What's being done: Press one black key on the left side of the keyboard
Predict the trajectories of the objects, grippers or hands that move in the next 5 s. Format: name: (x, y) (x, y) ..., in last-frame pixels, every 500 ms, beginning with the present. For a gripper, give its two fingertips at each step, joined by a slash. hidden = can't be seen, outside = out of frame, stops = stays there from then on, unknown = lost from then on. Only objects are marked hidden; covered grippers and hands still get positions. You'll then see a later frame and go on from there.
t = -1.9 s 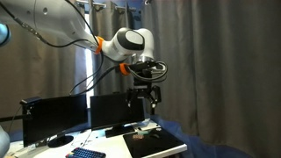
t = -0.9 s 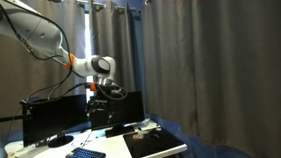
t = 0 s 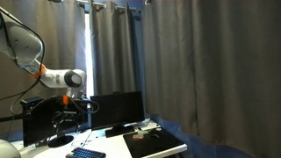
gripper: (77, 132)/(58, 132) (74, 130)/(57, 131) (73, 133)/(59, 134) (74, 133)/(60, 133) (74, 137)/(62, 137) (73, 142)/(68, 142) (70, 144)/(70, 144) (72, 145)/(72, 145) (75, 146)/(75, 146) stops

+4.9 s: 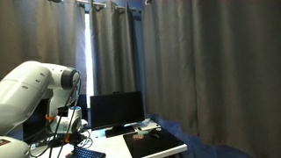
gripper: (76, 147)/(75, 147) (76, 148)/(76, 148) (76, 148)/(76, 148) (76, 148)/(76, 148) (76, 148)/(76, 148) (77, 147)/(77, 147) (78, 144)/(77, 144) (81, 138)/(76, 139) (84, 131)/(72, 132) (84, 124)/(72, 126) (84, 121)/(72, 124)

